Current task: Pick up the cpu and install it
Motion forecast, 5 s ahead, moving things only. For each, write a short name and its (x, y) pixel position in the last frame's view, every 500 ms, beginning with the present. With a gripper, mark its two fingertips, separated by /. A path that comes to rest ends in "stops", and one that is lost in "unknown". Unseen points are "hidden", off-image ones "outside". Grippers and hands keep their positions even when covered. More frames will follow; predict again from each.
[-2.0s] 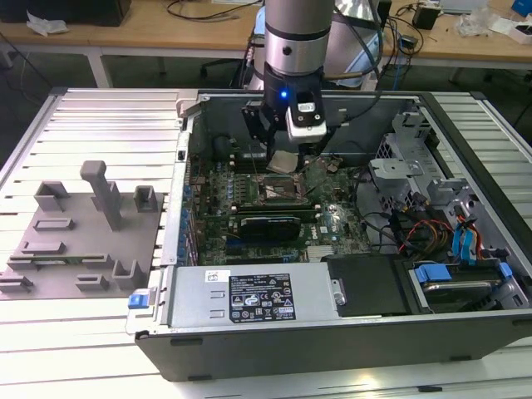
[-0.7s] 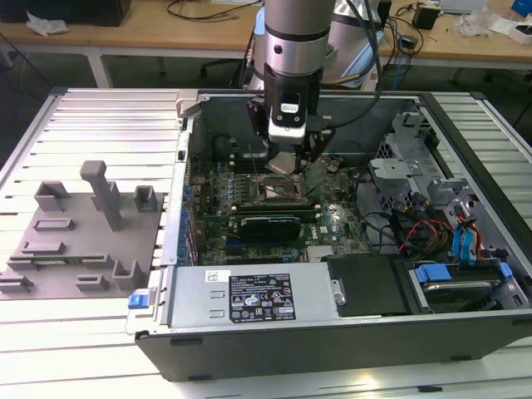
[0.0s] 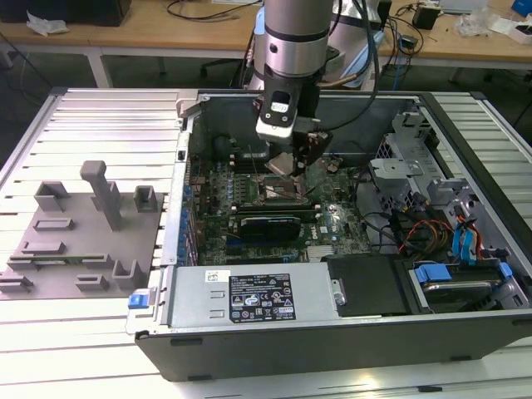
square silver CPU: (283, 165) (282, 165) (282, 165) (282, 166) (282, 167) (282, 168) (282, 169) (281, 172) (281, 174) stops
gripper: (296, 174)/(276, 161) (295, 176)/(278, 161) (294, 177)/(279, 161) (292, 179)/(280, 161) (291, 180)/(282, 162) (289, 181)/(283, 163) (288, 183)/(284, 164) (287, 187)/(282, 168) stops

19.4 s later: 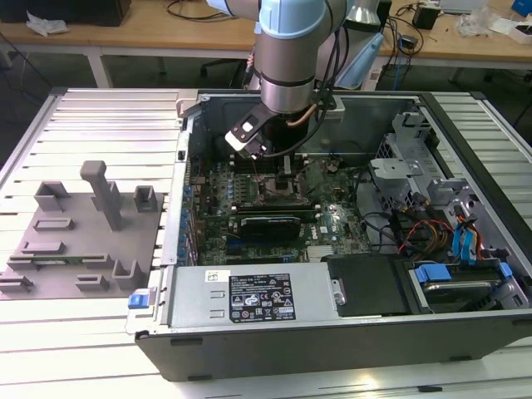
gripper: (280, 188)/(280, 188) (280, 188)/(280, 188) (280, 188)/(280, 188) (281, 187)/(281, 187) (282, 178)/(282, 178) (283, 172)/(283, 172) (283, 172)/(283, 172) (283, 172)/(283, 172) (283, 172)/(283, 172) (283, 169)/(283, 168) (284, 162)/(284, 162)

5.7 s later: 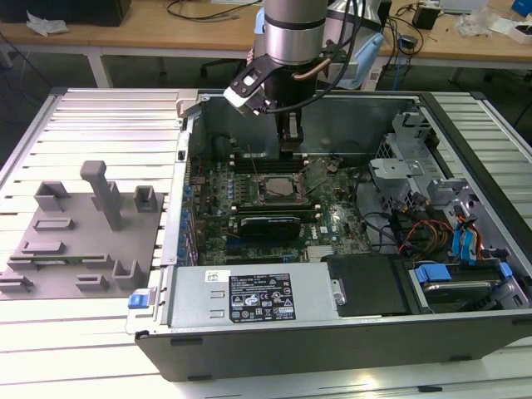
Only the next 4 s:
gripper: (285, 159)/(285, 159) (292, 159)/(292, 159) (304, 159)/(304, 159) (311, 159)/(311, 159) (316, 159)/(316, 159) (323, 159)/(323, 159) (331, 159)/(331, 159) (338, 160)/(338, 160) (338, 165)/(338, 165)

